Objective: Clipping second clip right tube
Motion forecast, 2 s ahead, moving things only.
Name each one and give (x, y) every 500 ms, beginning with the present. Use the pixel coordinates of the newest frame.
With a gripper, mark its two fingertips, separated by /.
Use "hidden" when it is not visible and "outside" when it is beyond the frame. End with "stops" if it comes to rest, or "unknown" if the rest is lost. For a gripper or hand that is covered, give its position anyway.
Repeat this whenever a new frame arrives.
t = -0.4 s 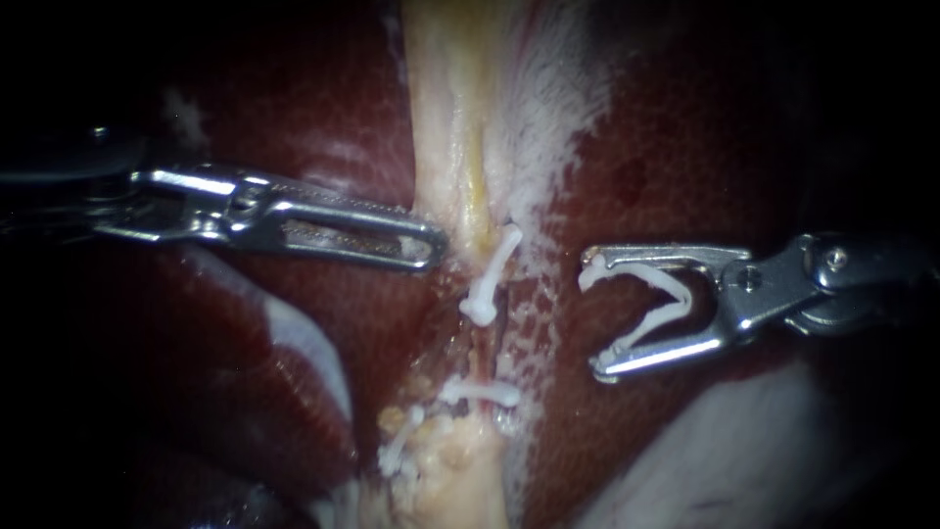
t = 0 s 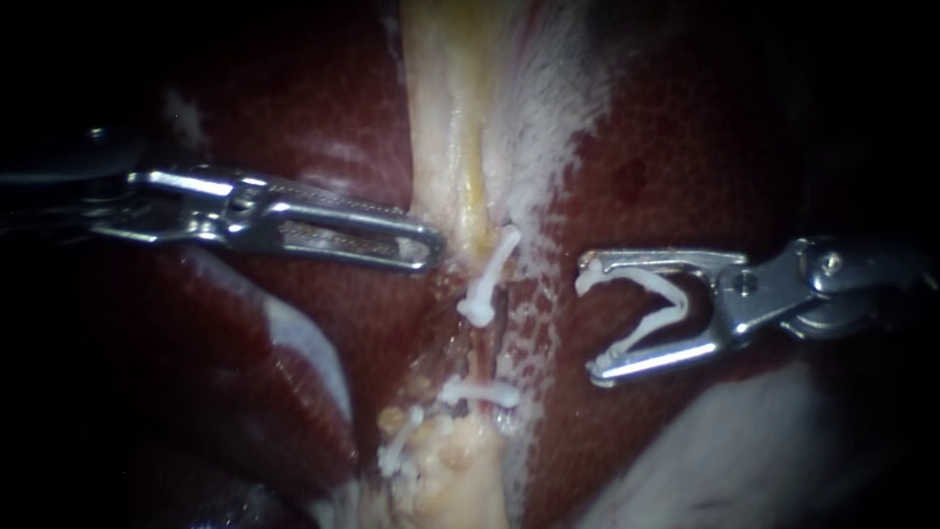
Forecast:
white V-shaped clip: (636, 310) (582, 351) (524, 367) (497, 396) (470, 425)
gallbladder neck tissue: (458, 135) (445, 141) (432, 154) (425, 156) (419, 157)
closed white clip: (488, 279) (449, 284) (426, 300) (414, 292) (402, 284)
left gripper: (435, 256)/(442, 242) (395, 256)/(404, 242) (367, 259)/(376, 250) (352, 245)/(361, 236) (338, 231)/(345, 222)
right gripper: (582, 260)/(593, 381) (533, 306)/(536, 413) (482, 322)/(480, 425) (455, 350)/(456, 450) (429, 379)/(432, 475)

